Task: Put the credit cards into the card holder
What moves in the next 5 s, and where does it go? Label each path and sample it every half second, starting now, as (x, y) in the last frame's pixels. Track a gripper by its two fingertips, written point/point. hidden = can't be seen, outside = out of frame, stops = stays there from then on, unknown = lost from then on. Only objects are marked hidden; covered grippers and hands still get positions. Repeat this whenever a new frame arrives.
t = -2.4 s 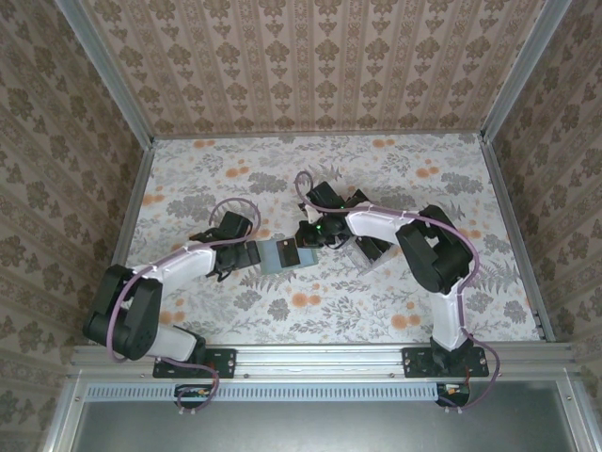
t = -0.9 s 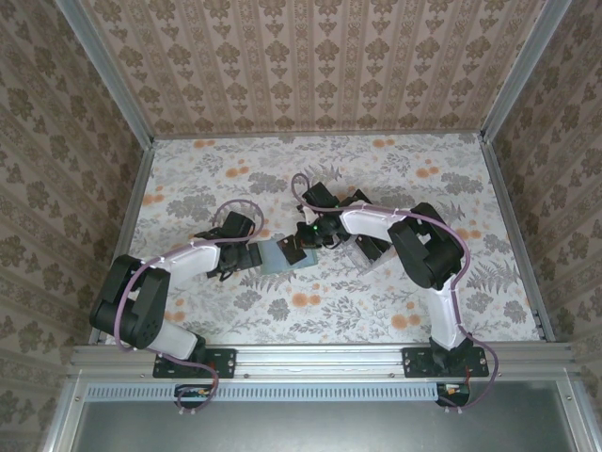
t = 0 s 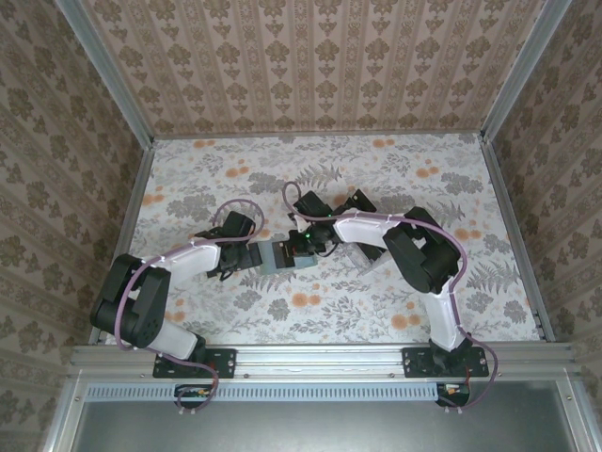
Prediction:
black credit card: (283, 254) (281, 256) (281, 256) (278, 257) (276, 257) stops
robot's left gripper: (220, 267)/(251, 259) (220, 266)/(251, 258) (220, 266)/(251, 258) (220, 266)/(251, 258) (220, 266)/(251, 258) (220, 266)/(252, 258) (220, 266)/(252, 259) (220, 266)/(251, 259) (216, 264)/(247, 254) (211, 258)/(241, 246) (214, 260)/(244, 249)
robot's right gripper: (290, 254)/(290, 254) (291, 248)/(291, 248) (293, 244)/(294, 244) (288, 250)/(289, 250) (280, 253)/(281, 253) (286, 254)/(286, 254) (288, 258)/(289, 258) (282, 259)/(282, 259) (281, 254)/(286, 254) (287, 239)/(294, 240) (284, 248)/(286, 248)

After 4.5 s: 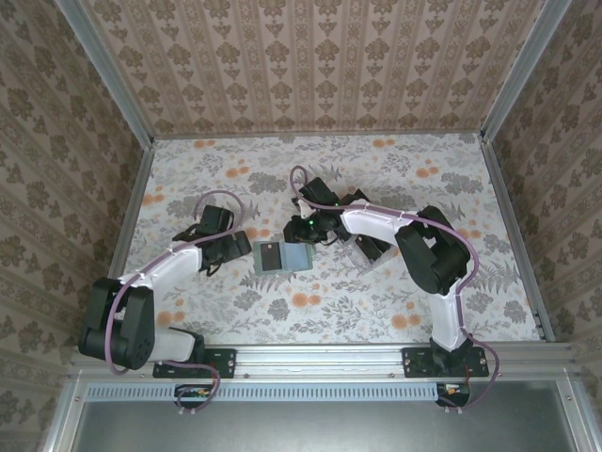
robot's left gripper: (211, 258)/(241, 246) (214, 260)/(244, 249) (216, 263)/(247, 252) (217, 264)/(247, 254) (217, 264)/(247, 254) (216, 261)/(247, 252) (222, 260)/(253, 251) (236, 256)/(267, 251) (245, 258)/(276, 255) (247, 255)/(279, 253) (246, 259)/(278, 260)
robot's right gripper: (287, 239)/(294, 240) (284, 248)/(286, 248) (282, 257)/(283, 257) (281, 261)/(282, 261) (277, 261)/(277, 261) (280, 246)/(289, 245) (289, 247)/(299, 245) (284, 249)/(297, 247) (279, 249)/(292, 249) stops

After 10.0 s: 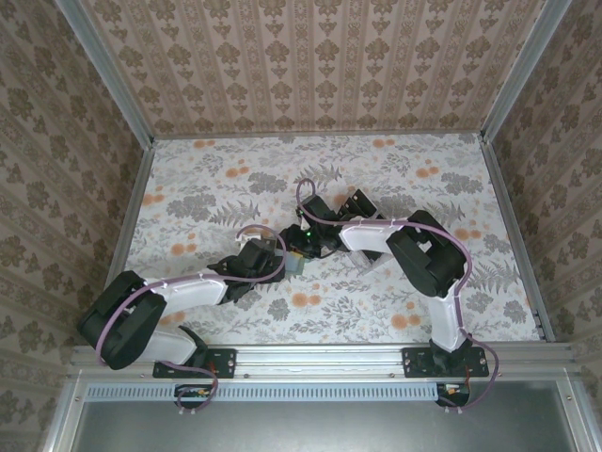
robot's left gripper: (244, 265)/(276, 263) (244, 265)/(276, 263) (244, 265)/(275, 262) (238, 267)/(270, 261) (237, 267)/(268, 261) (237, 266)/(268, 260) (213, 266)/(244, 255) (206, 272)/(237, 259) (207, 268)/(238, 256) (210, 263)/(242, 252) (212, 261)/(244, 251)
robot's right gripper: (279, 246)/(292, 251) (275, 244)/(287, 249) (280, 242)/(293, 247) (282, 242)/(295, 247) (281, 244)/(294, 249) (273, 240)/(286, 245) (259, 241)/(272, 245) (250, 242)/(264, 246) (256, 238)/(269, 240) (277, 259)/(291, 261) (287, 244)/(300, 247)

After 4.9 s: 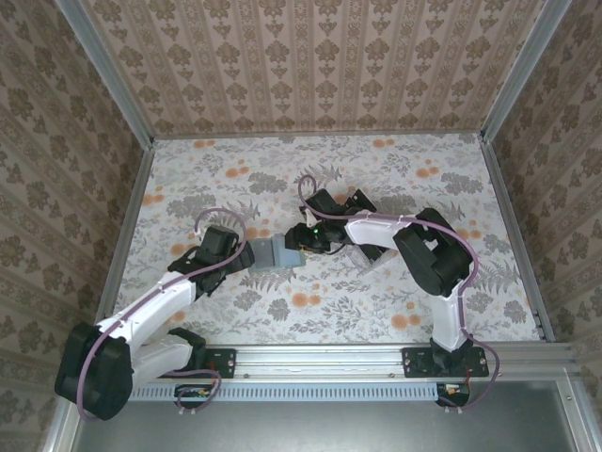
black credit card: hidden hidden hidden (333, 221) (330, 224) (331, 223) (331, 221) (331, 221) (314, 225) (290, 234) (280, 246)
robot's right gripper: (287, 246)/(300, 249) (287, 234)/(300, 235) (330, 213)/(340, 210) (338, 224)/(345, 220) (339, 226)/(344, 224) (339, 227)/(343, 224) (337, 224)/(338, 224) (338, 224)/(338, 224) (328, 209)/(328, 209) (286, 237)/(287, 237) (283, 243)/(283, 243)

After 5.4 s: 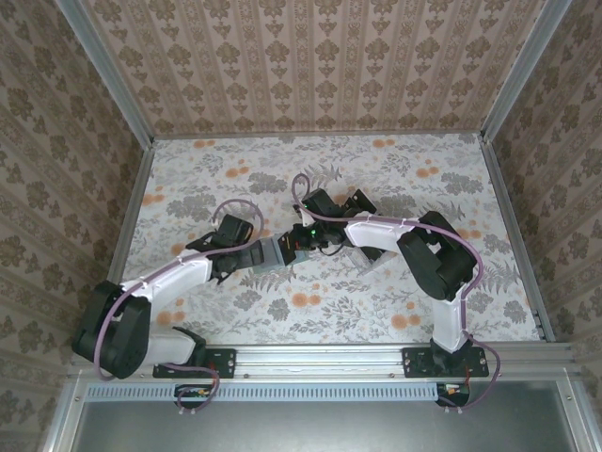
black credit card: (287, 249) (287, 249) (287, 249) (284, 244) (280, 237) stops
robot's left gripper: (221, 259)/(254, 253) (228, 258)/(260, 253) (228, 259)/(260, 254) (223, 262)/(254, 256) (222, 262)/(254, 257) (222, 262)/(254, 257) (222, 263)/(254, 257) (222, 263)/(253, 257) (221, 264)/(253, 257) (225, 271)/(257, 265) (224, 275)/(255, 268)
robot's right gripper: (290, 244)/(290, 244) (290, 245)/(290, 245) (290, 245)/(290, 245) (289, 244)/(289, 244) (283, 234)/(284, 234) stops

